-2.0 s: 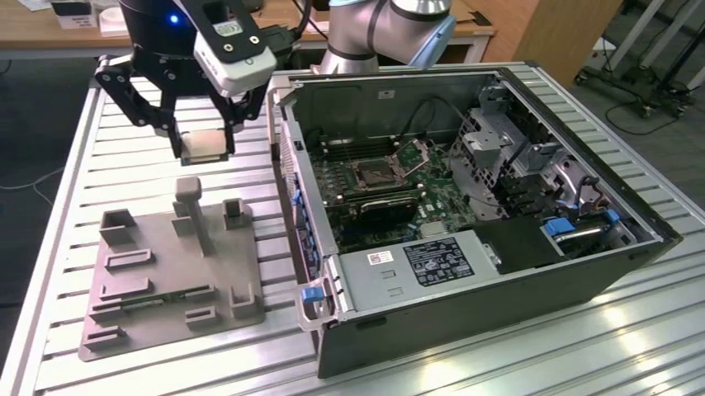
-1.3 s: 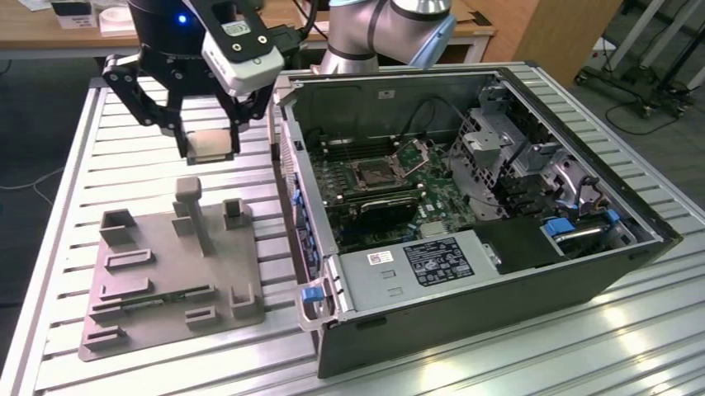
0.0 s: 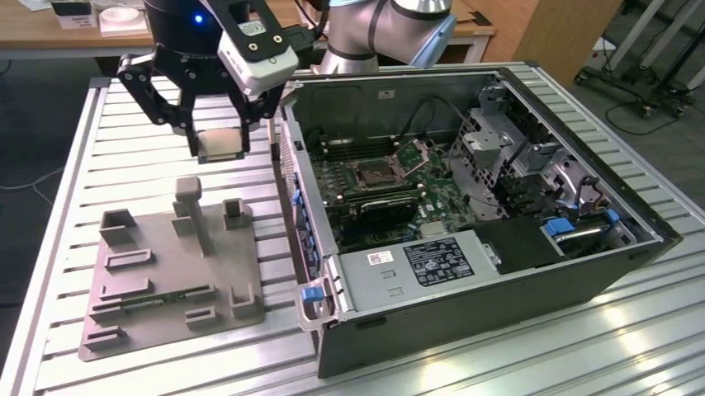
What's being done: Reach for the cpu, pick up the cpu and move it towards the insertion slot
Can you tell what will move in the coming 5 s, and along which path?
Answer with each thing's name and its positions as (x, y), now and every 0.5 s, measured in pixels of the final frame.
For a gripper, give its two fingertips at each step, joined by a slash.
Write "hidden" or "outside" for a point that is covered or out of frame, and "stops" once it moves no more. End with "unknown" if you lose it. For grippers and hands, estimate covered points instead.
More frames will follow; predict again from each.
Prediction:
square silver CPU: (220, 144) (224, 144) (226, 144) (227, 144) (229, 143) (231, 143) (232, 143) (234, 143) stops
gripper: (248, 145)/(203, 148) (251, 144)/(207, 148) (254, 144)/(210, 147) (255, 144)/(211, 147) (256, 144)/(213, 147) (258, 144)/(214, 147) (259, 144)/(215, 147) (260, 144)/(217, 147) (262, 144)/(219, 146) stops

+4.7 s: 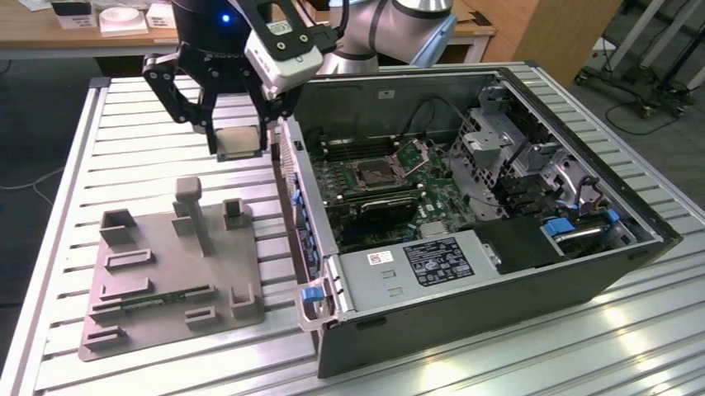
square silver CPU: (238, 143) (239, 142) (241, 142) (242, 142) (244, 142) (246, 142) (249, 142) (251, 141) (253, 141) stops
gripper: (265, 143)/(222, 146) (266, 143)/(223, 146) (267, 143)/(224, 146) (269, 143)/(226, 146) (271, 143)/(228, 146) (273, 143)/(230, 145) (275, 142)/(232, 145) (277, 142)/(234, 145) (279, 142)/(236, 145) stops

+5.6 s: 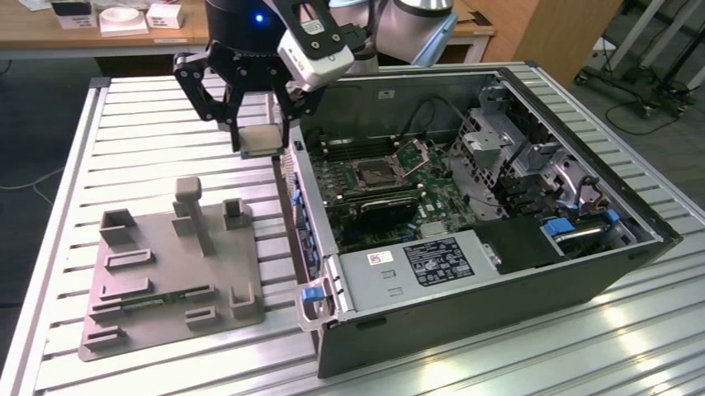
square silver CPU: (260, 141) (263, 140) (264, 140) (266, 140) (268, 140) (271, 140) (273, 139) stops
gripper: (286, 141)/(244, 144) (288, 141)/(246, 144) (290, 141)/(248, 144) (292, 141)/(250, 144) (294, 141)/(252, 144) (296, 141)/(254, 143) (297, 140)/(256, 143) stops

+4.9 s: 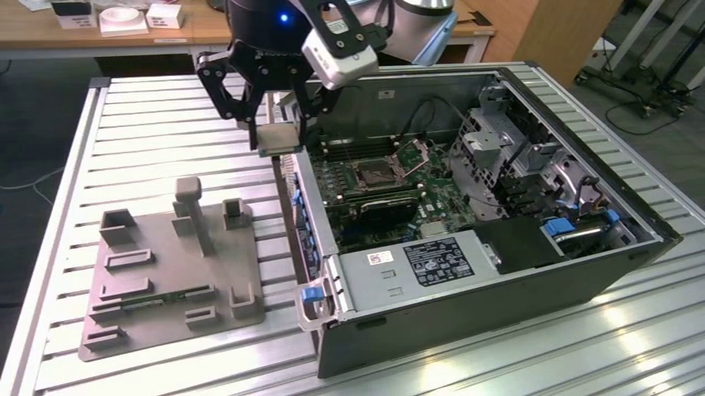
square silver CPU: (278, 139) (280, 139) (282, 139) (284, 138) (286, 138) (288, 137) (290, 137) (293, 137) stops
gripper: (302, 140)/(261, 143) (304, 140)/(263, 143) (306, 140)/(266, 142) (308, 139)/(268, 142) (310, 139)/(270, 142) (312, 139)/(272, 142) (313, 139)/(274, 142) (315, 139)/(275, 142) (317, 139)/(277, 141) stops

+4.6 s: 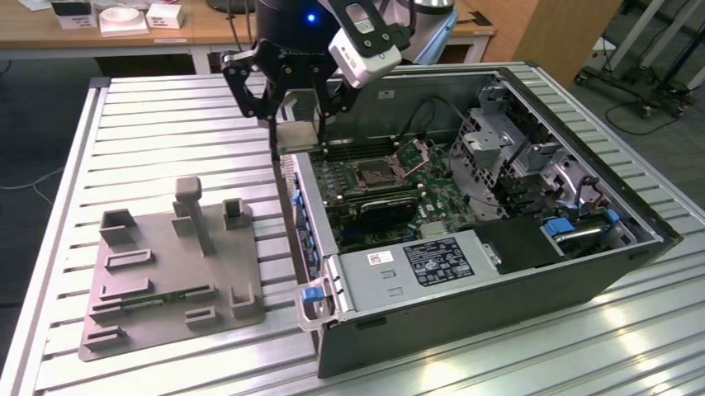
square silver CPU: (296, 136) (299, 136) (301, 136) (304, 136) (305, 136) (305, 135) (306, 135) stops
gripper: (319, 139)/(280, 141) (321, 138)/(282, 141) (323, 138)/(284, 141) (326, 138)/(287, 141) (327, 138)/(288, 140) (327, 137)/(288, 140) (328, 137)/(289, 140) stops

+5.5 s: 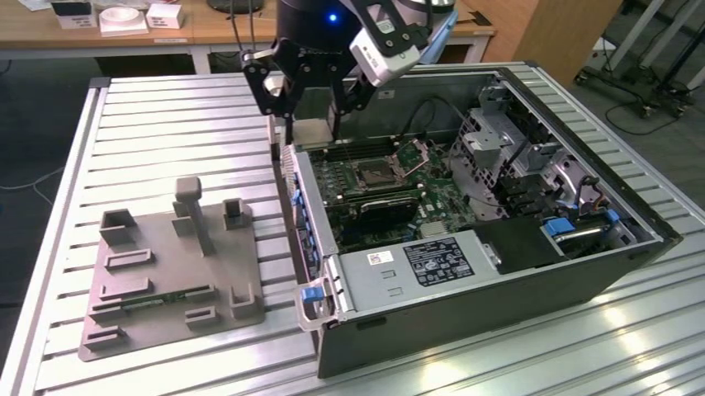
square silver CPU: (312, 133) (315, 133) (315, 133) (315, 133) (314, 131) (318, 130) (323, 129) (328, 128) stops
gripper: (333, 136)/(295, 139) (335, 136)/(296, 139) (335, 136)/(297, 138) (335, 134)/(297, 137) (334, 133)/(297, 135) (339, 132)/(302, 134) (344, 131)/(307, 133) (348, 130)/(312, 132) stops

